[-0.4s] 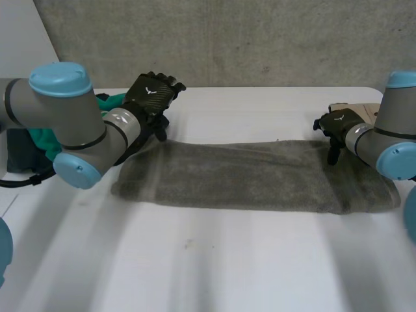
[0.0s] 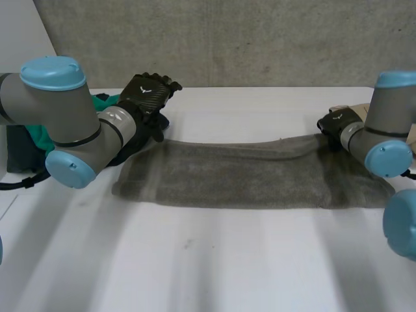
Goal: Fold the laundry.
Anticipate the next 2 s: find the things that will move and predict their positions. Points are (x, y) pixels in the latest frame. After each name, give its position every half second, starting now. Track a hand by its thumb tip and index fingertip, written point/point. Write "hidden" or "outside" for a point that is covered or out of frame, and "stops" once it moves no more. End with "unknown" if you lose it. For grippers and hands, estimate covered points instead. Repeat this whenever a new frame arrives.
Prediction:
grey towel: (254, 174) (244, 116) (244, 73) (239, 145) (238, 165)
left robot hand: (160, 140)/(180, 88) (187, 158)/(203, 109) outside (160, 196)/(179, 158) (129, 202)/(143, 153)
right robot hand: (333, 149)/(320, 129) (310, 43)/(297, 13) (340, 49)/(331, 21) (324, 172)/(307, 141) (331, 181)/(315, 143)

